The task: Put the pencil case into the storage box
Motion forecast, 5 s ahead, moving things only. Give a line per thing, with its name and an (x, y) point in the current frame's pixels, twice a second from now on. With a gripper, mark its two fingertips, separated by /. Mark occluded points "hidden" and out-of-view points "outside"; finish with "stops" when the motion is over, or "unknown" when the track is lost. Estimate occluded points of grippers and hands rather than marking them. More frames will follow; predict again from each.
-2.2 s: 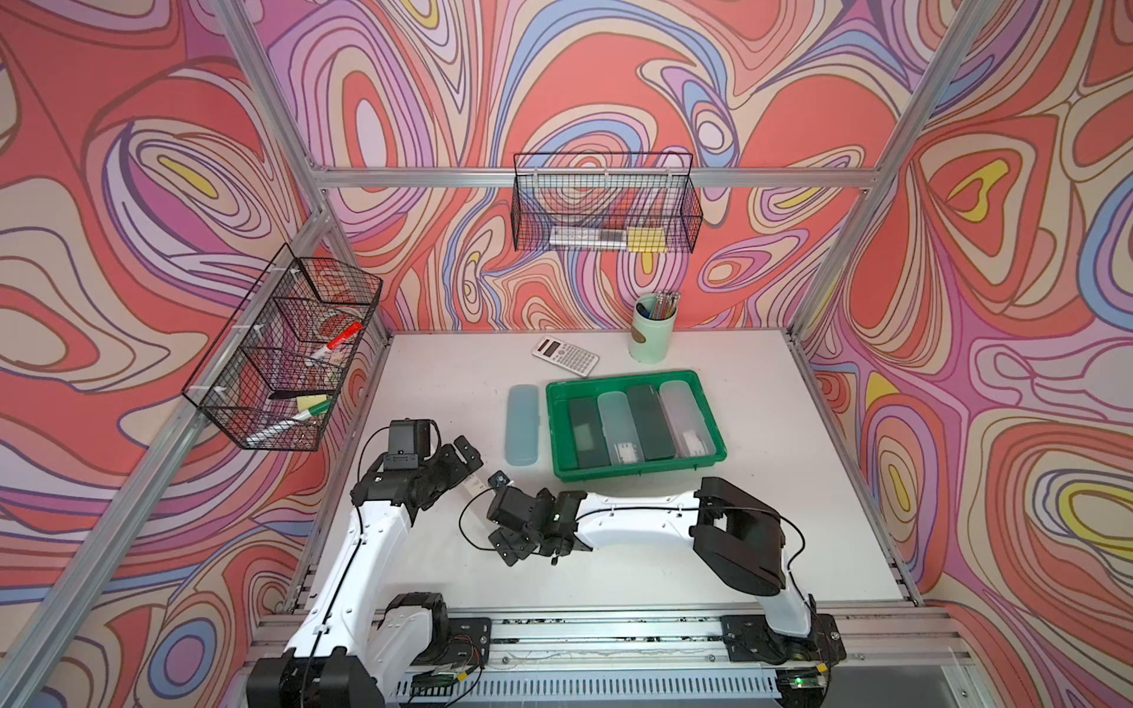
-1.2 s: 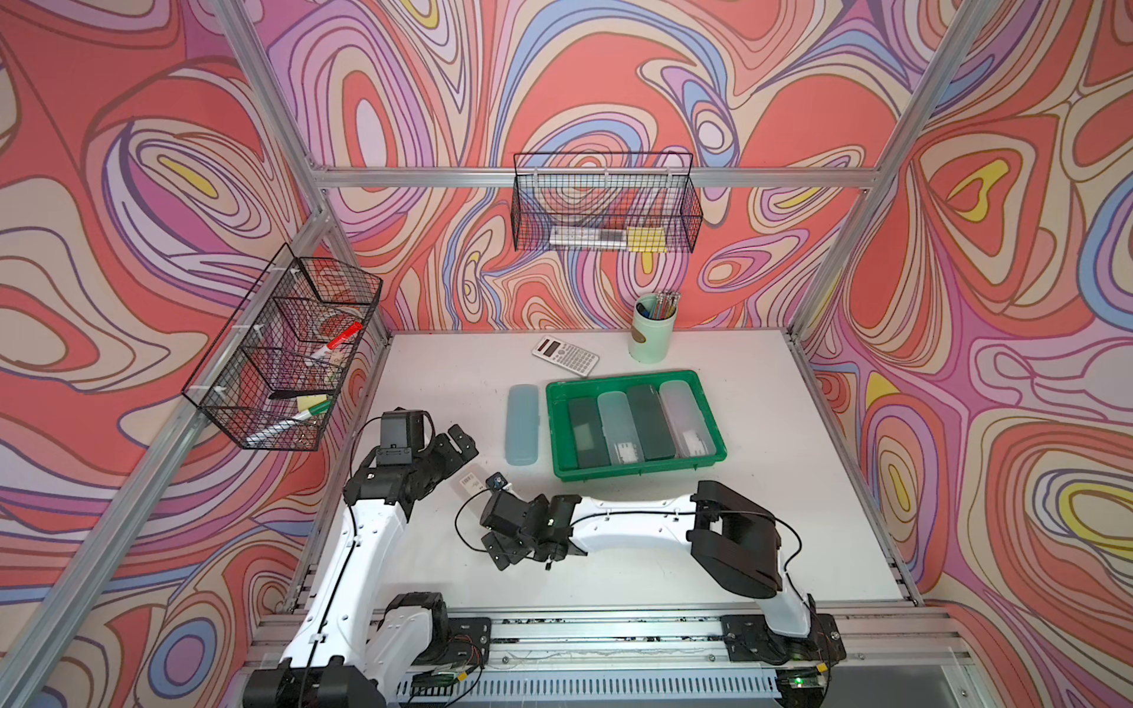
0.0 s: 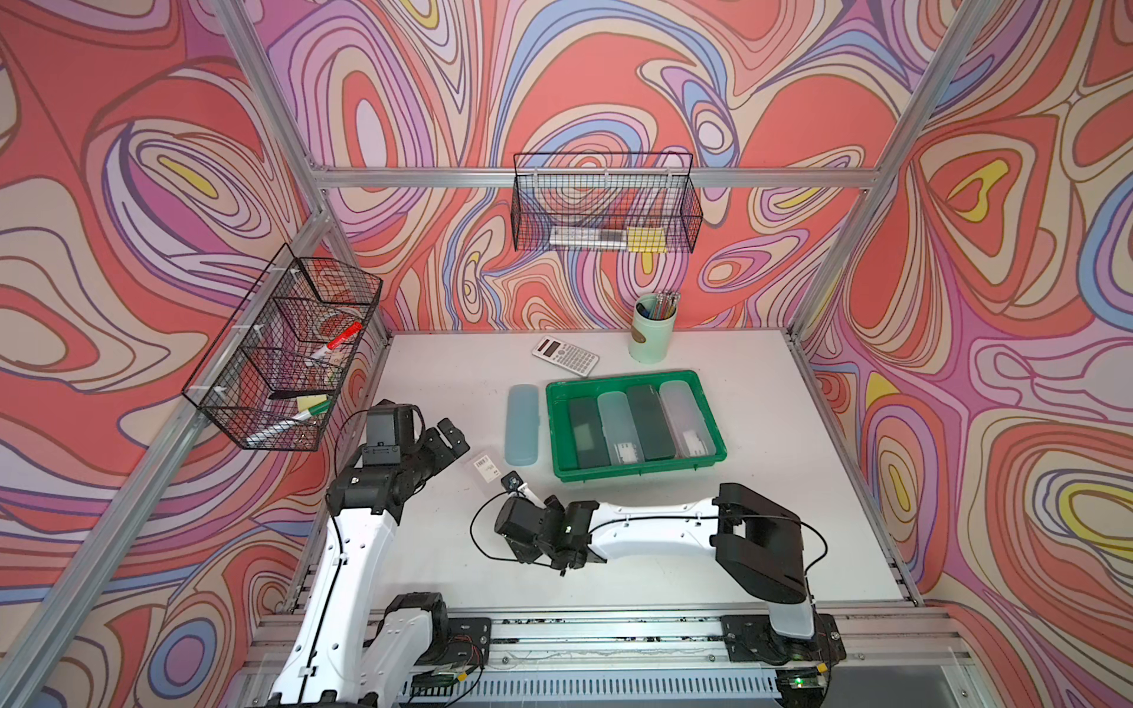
clear pencil case with label: (505, 487) (524, 443) (593, 418) (613, 415) (616, 414) (616, 417) stops
left gripper: (446, 419)/(469, 448) (466, 403)/(486, 431) (514, 400)/(529, 429) (527, 402)/(541, 432) (529, 404)/(542, 434) (529, 405)/(542, 435) (529, 405)/(542, 435) (526, 409)/(540, 439) (512, 414)/(527, 444) (470, 404)/(489, 431) (444, 400)/(464, 425)
right gripper: (501, 510)/(528, 492) (519, 468)/(548, 455) (584, 442)/(614, 434) (604, 439)/(634, 432) (605, 439)/(635, 432) (606, 440)/(637, 433) (609, 440)/(641, 433) (615, 431)/(649, 426) (625, 427)/(658, 422) (572, 432)/(605, 427) (505, 448)/(541, 444)

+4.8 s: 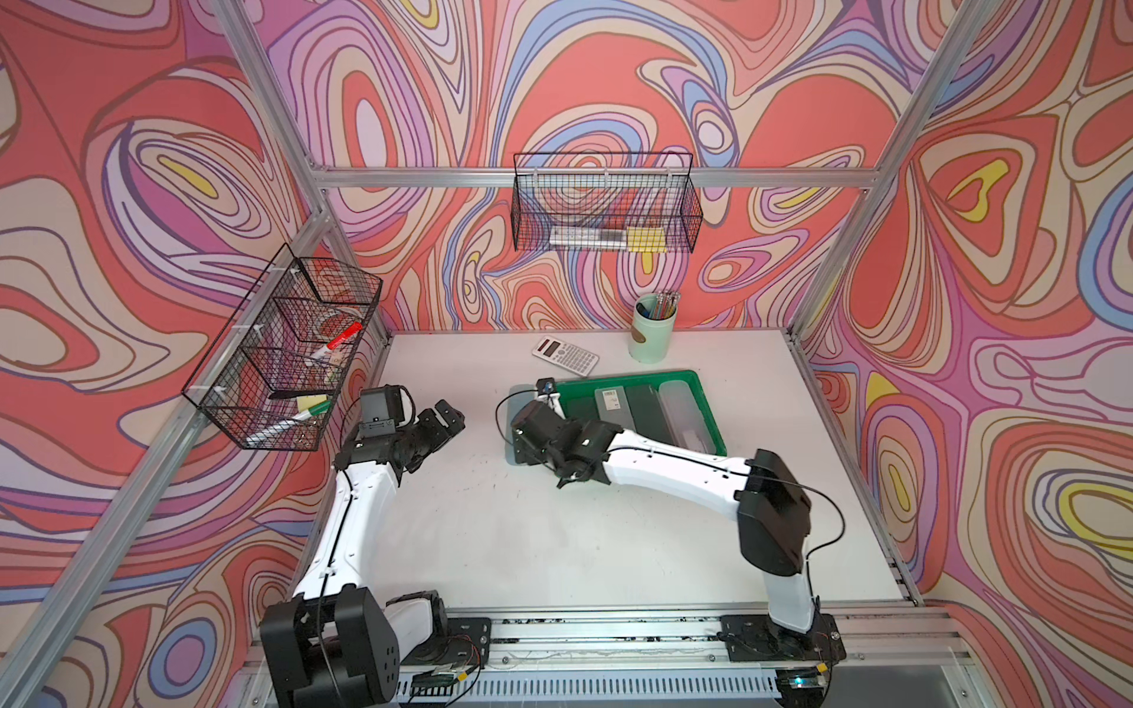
light blue pencil case: (522, 425) (522, 425) (522, 425) (522, 425) (522, 427) (523, 437) (524, 458) (524, 458) (524, 458) (529, 453) (542, 430)
right gripper: (515, 441)/(549, 437) (490, 458)/(529, 453) (499, 460)/(538, 458) (503, 456)/(540, 456) (506, 454)/(540, 453) (507, 462)/(541, 458) (508, 482)/(544, 477) (506, 485)/(543, 479) (506, 484)/(543, 477) (513, 476)/(548, 469) (528, 455)/(561, 447)

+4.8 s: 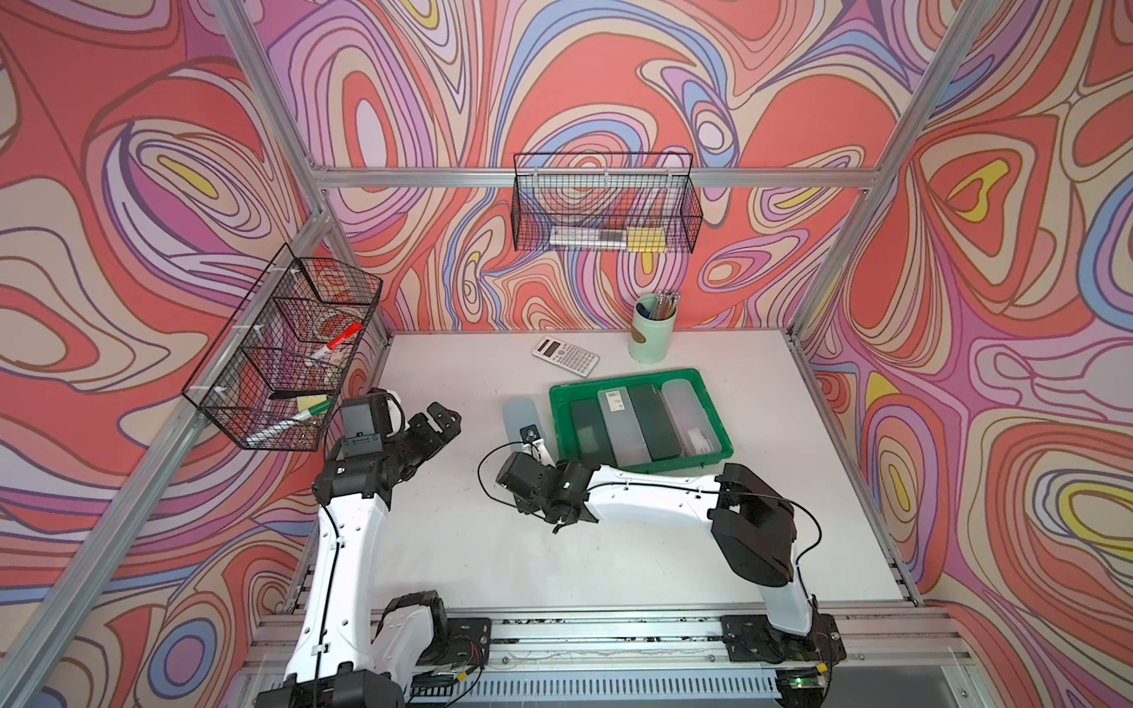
light blue pencil case: (528, 435) (563, 421) (581, 419) (588, 418) (589, 419) (591, 427) stops
left gripper: (437, 402)/(460, 428) (471, 396)/(492, 423) (499, 391)/(516, 419) (513, 388)/(529, 417) (514, 388)/(530, 416) (513, 388)/(529, 416) (513, 388)/(529, 417) (513, 388)/(529, 418) (513, 388)/(529, 418) (513, 388)/(529, 418) (514, 397)/(529, 428)
right gripper: (513, 460)/(547, 453) (549, 446)/(582, 439) (568, 445)/(600, 438) (575, 444)/(607, 437) (575, 445)/(608, 438) (572, 439)/(609, 433) (571, 435)/(608, 430) (572, 437)/(607, 432) (576, 437)/(611, 431) (582, 431)/(618, 424) (591, 422)/(626, 416)

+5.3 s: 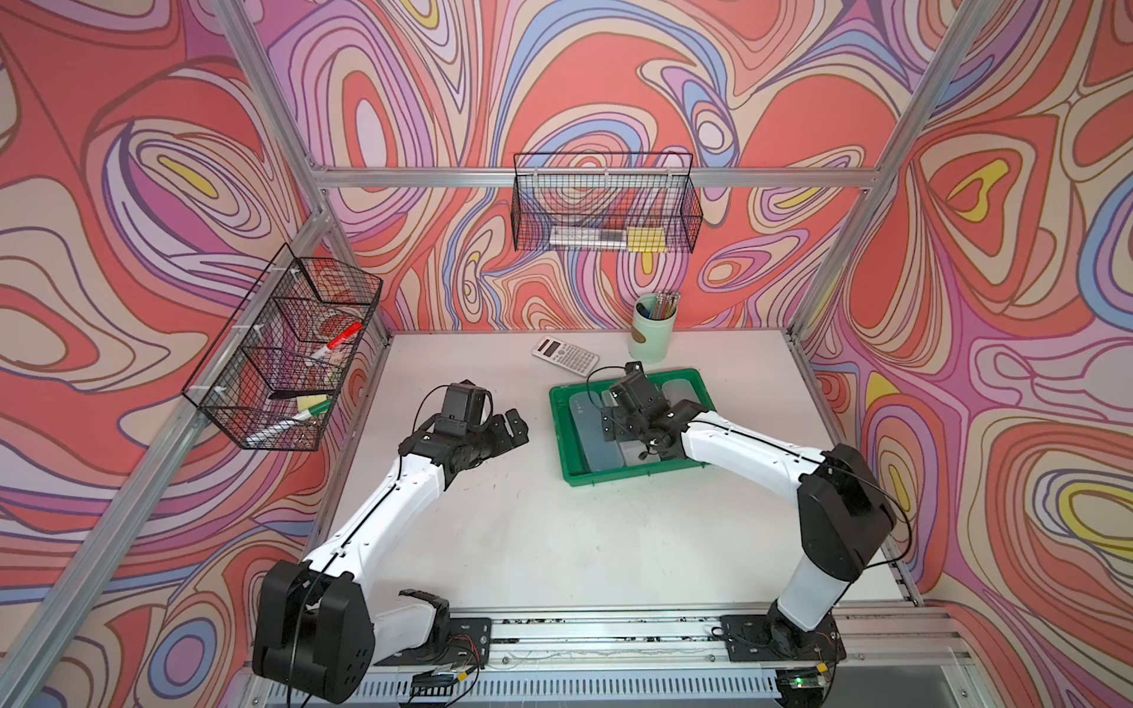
left gripper: (515, 409)/(528, 441) (467, 436)/(501, 453) (418, 447)/(481, 440) (417, 442)/(479, 435) (420, 437)/(480, 430) stops
right gripper: (604, 423)/(639, 419) (673, 415)/(728, 413) (720, 411)/(782, 419) (728, 402)/(782, 414) (723, 394)/(758, 407) (709, 388)/(719, 409) (688, 400)/(702, 416) (673, 409)/(687, 427) (710, 386)/(720, 409) (720, 390)/(763, 404) (722, 402)/(779, 413)

